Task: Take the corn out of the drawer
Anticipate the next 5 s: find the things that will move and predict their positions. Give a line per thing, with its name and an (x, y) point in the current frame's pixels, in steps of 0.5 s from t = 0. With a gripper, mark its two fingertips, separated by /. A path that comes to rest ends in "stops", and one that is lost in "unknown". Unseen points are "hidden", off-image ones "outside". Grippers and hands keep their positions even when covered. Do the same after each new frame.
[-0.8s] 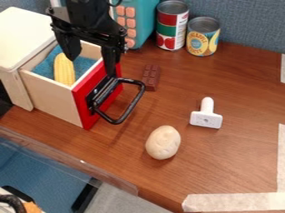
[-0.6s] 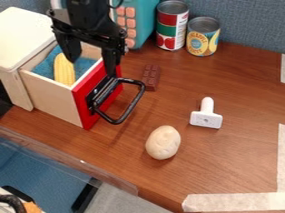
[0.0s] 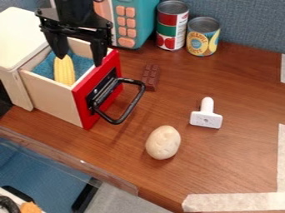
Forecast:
yellow toy corn: (65, 72) (65, 72) (65, 72) (65, 72) (65, 72) (70, 75) (72, 77) (67, 66) (94, 62) (146, 69) (172, 79)
black robot gripper: (61, 58)/(98, 66) (57, 58)/(92, 63) (50, 57)/(85, 62) (45, 60)/(80, 64) (50, 72)/(84, 77) (58, 71)/(84, 74) (62, 72)/(84, 74) (56, 57)/(79, 58) (83, 51)/(106, 53) (136, 59)/(159, 63) (163, 70)/(184, 73)

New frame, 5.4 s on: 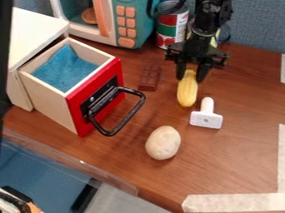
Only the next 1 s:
black robot gripper: (179, 79)/(199, 82) (177, 73)/(203, 77) (164, 63)/(199, 68)

